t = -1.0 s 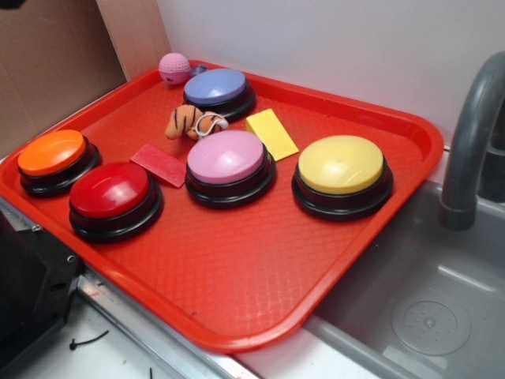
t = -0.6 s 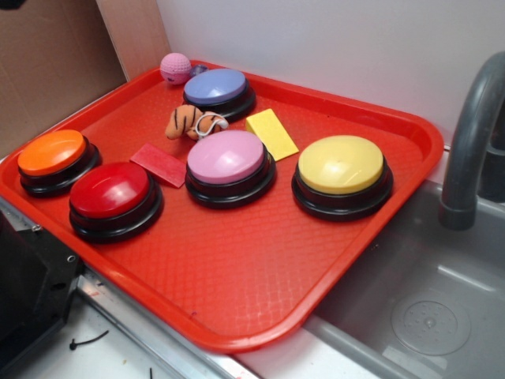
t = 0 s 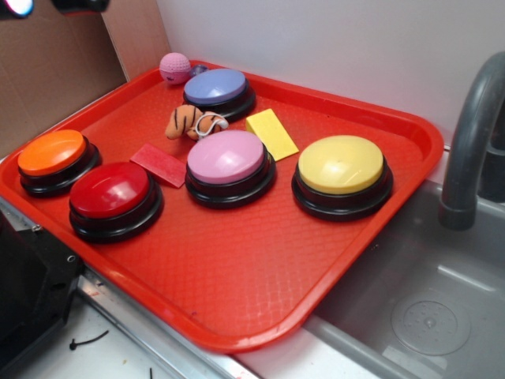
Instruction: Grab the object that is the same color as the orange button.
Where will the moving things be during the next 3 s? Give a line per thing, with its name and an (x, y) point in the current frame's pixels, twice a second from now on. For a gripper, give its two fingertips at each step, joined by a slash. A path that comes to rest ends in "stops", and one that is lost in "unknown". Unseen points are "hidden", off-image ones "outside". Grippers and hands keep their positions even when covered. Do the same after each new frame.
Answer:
orange plush tiger toy: (194, 123) (194, 123) (194, 123) (195, 123) (197, 124) (178, 110) (173, 73)
robot's right gripper: (29, 17)/(91, 12) (98, 58)/(161, 34) (150, 102)/(205, 81) (173, 134)/(224, 115) (186, 142)/(223, 127) (179, 126)/(212, 118) (172, 64)/(208, 64)

